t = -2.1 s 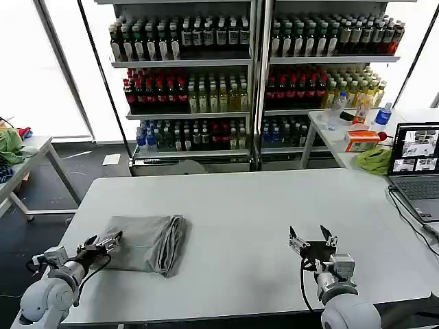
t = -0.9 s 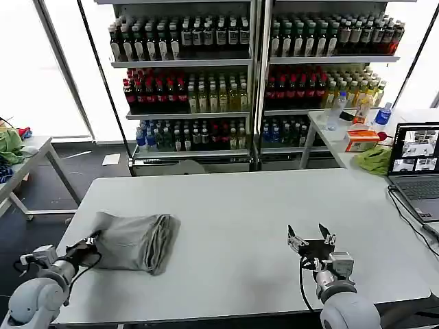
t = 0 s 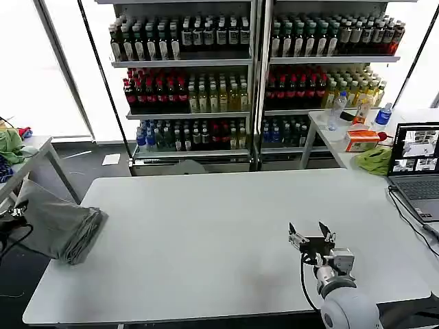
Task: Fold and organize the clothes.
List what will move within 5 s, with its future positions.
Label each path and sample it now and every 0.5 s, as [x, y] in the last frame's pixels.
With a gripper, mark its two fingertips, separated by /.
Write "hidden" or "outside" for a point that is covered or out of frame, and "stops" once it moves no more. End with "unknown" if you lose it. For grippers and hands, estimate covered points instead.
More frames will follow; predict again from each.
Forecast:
folded gray printed shirt: [56, 225] [88, 225] [140, 221] [161, 232] [168, 237] [168, 237] [168, 237] [168, 237] [175, 235] [200, 230] [232, 219]
robot's left gripper: [26, 203]/[26, 203] [87, 196]/[87, 196] [167, 212]/[167, 212] [194, 214]/[215, 219] [207, 204]/[228, 208] [156, 195]/[179, 197] [132, 195]/[156, 197] [125, 196]/[148, 196] [124, 198]/[148, 197] [127, 198]/[150, 197] [132, 200]/[155, 200]
robot's right gripper: [290, 221]/[315, 220] [293, 224]/[319, 224] [292, 226]/[318, 226] [287, 227]/[313, 226] [276, 226]/[299, 226] [231, 213]/[252, 216] [202, 220]/[222, 223] [200, 228]/[207, 229] [207, 231]/[207, 231] [230, 223]/[230, 223] [257, 205]/[272, 205]

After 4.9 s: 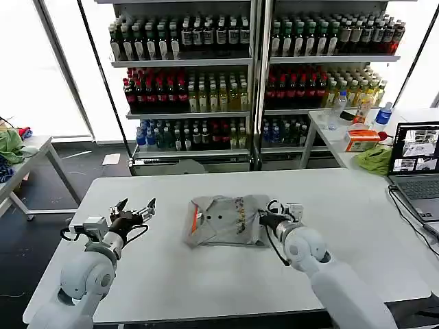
folded gray printed shirt: [230, 220] [238, 217] [246, 213] stops
robot's left gripper: [131, 200]/[154, 200] [132, 202]/[155, 201] [134, 204]/[158, 203] [136, 208]/[159, 207] [136, 209]/[159, 209] [137, 211]/[160, 211] [137, 213]/[160, 213] [136, 214]/[159, 214] [136, 213]/[159, 213] [135, 215]/[158, 214] [132, 217]/[156, 216]
robot's right gripper: [258, 210]/[259, 210] [271, 196]/[291, 194] [273, 191]/[295, 188] [265, 217]/[286, 216] [260, 226]/[281, 227] [259, 223]/[279, 226] [257, 217]/[278, 219] [263, 219]/[283, 223] [266, 223]/[286, 227] [263, 193]/[284, 194] [250, 182]/[270, 181]

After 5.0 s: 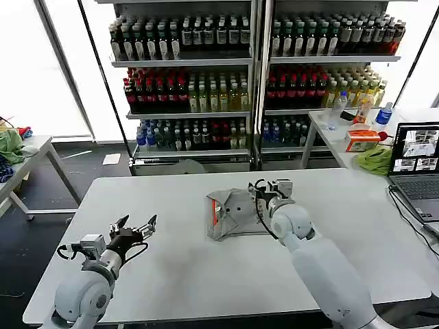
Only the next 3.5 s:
robot's left gripper: [132, 217]/[156, 216] [134, 216]/[157, 216] [130, 218]/[154, 217] [129, 216]/[152, 215] [124, 201]/[149, 199] [116, 198]/[142, 196] [113, 194]/[139, 193] [114, 193]/[140, 193]
robot's right gripper: [250, 182]/[270, 181] [244, 192]/[263, 189] [241, 198]/[260, 195] [247, 188]/[267, 186] [275, 166]/[298, 164] [300, 169]/[326, 168] [312, 176]/[339, 175] [315, 179]/[341, 179]

